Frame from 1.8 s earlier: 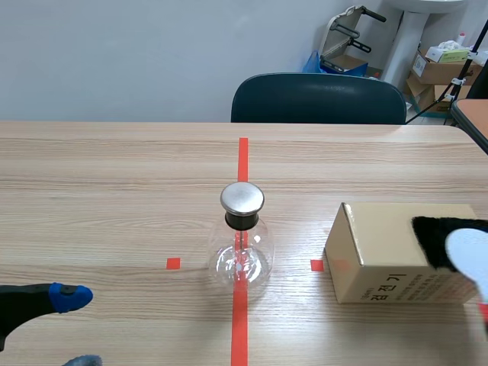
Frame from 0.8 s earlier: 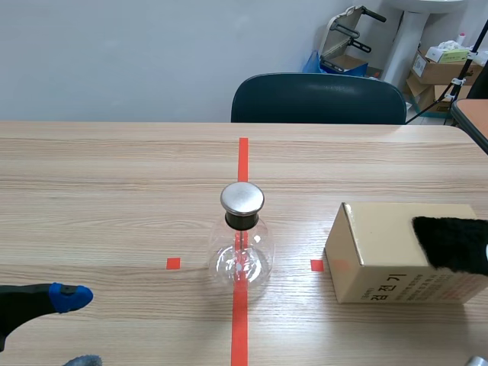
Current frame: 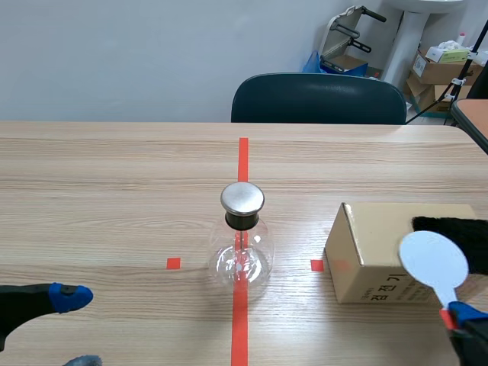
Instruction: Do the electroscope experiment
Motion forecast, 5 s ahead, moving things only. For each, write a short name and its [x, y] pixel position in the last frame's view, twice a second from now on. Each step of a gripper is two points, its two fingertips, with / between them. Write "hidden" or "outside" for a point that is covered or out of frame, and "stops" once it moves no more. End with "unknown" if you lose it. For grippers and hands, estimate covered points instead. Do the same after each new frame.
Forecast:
white round plastic paddle: [435, 264] [453, 262] [461, 261] [462, 261] [461, 256] [462, 249] [463, 221] [459, 126] [414, 109] [365, 133] [325, 153]
robot's left gripper: [89, 303]/[95, 356] [89, 303]/[95, 356] [89, 303]/[95, 356] [89, 303]/[95, 356] [89, 303]/[95, 356] [126, 315]/[133, 344] [176, 276]/[176, 276] [183, 258]/[183, 258] [174, 260]/[174, 260] [184, 268]/[184, 268] [188, 266]/[188, 266]
robot's right gripper: [458, 319]/[458, 318] [471, 317]/[472, 316] outside [478, 317]/[478, 316] [478, 317]/[478, 316] [478, 317]/[478, 316] [486, 263]/[486, 262] outside [418, 149]/[419, 148] [343, 155]/[344, 154] [329, 201]/[329, 199]

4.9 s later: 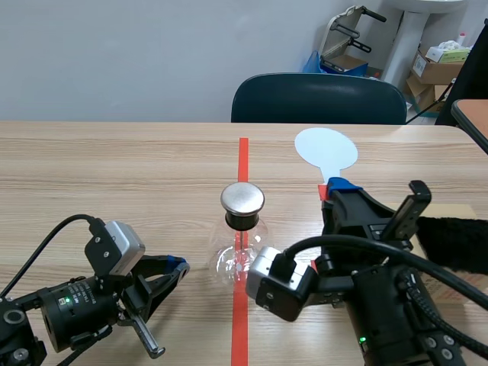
white round plastic paddle: [326, 152] [321, 160] [317, 169] [313, 176] [313, 176] [313, 176] [313, 176] [313, 176] [313, 176] [313, 176] [309, 177]
robot's right gripper: [332, 194]/[332, 193] [318, 223]/[319, 222] [319, 218]/[319, 217] stops

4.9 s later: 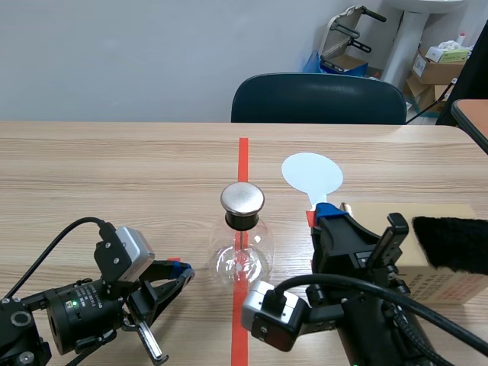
white round plastic paddle: [313, 176] [293, 179] [274, 182] [246, 190] [239, 191] [287, 183] [334, 175] [333, 175] [332, 175] [285, 182] [253, 188]
robot's right gripper: [319, 219]/[319, 218] [319, 219]/[319, 218] [291, 224]/[292, 223] [257, 238]/[257, 237] [257, 238]/[257, 237] [287, 226]/[287, 225] [348, 216]/[349, 215] [367, 217]/[368, 216] [343, 216]/[344, 215] [288, 225]/[289, 224] [266, 234]/[266, 233]

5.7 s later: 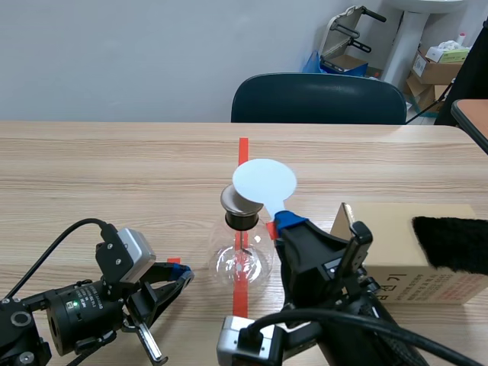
white round plastic paddle: [266, 184] [343, 175] [360, 176] [360, 176] [360, 176] [360, 176] [360, 176] [352, 176] [314, 178] [261, 186] [255, 187]
robot's right gripper: [278, 229]/[279, 228] [343, 216]/[344, 215] [360, 216]/[361, 215] [360, 216]/[361, 215] [360, 216]/[361, 215] [360, 216]/[361, 215] [360, 216]/[361, 215] [360, 216]/[361, 215] [318, 218]/[319, 217] [273, 231]/[274, 230] [270, 232]/[270, 231]

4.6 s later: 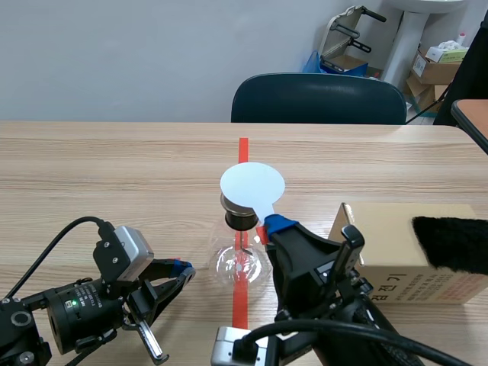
white round plastic paddle: [254, 188] [255, 187] [255, 187] [255, 187] [255, 187] [255, 187] [255, 187] [255, 187] [255, 187] [258, 186] [305, 180]
robot's right gripper: [270, 232]/[270, 231] [270, 232]/[270, 231] [270, 232]/[270, 231] [270, 232]/[270, 231] [270, 232]/[270, 231] [270, 232]/[270, 231] [270, 232]/[270, 231] [270, 232]/[270, 231] [270, 232]/[270, 231] [270, 232]/[270, 231] [314, 219]/[314, 218]

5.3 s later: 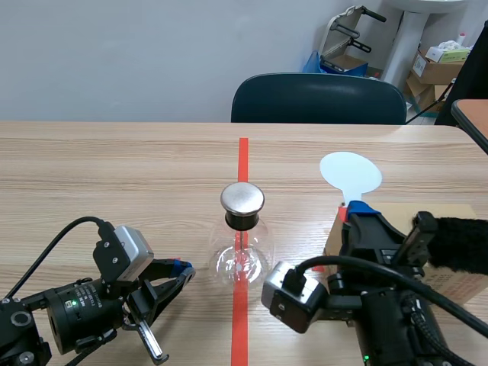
white round plastic paddle: [351, 175] [361, 176] [306, 178] [255, 188] [246, 190] [298, 179] [368, 178] [357, 177] [323, 178] [285, 184] [247, 190]
robot's right gripper: [352, 216]/[353, 215] [368, 216]/[369, 216] [313, 219]/[314, 218] [267, 234]/[267, 233] [263, 236]/[263, 235] [300, 222]/[300, 221] [373, 217]/[373, 216] [373, 217]/[374, 216] [316, 219]/[316, 218] [274, 230]/[275, 229] [263, 235]/[263, 234]

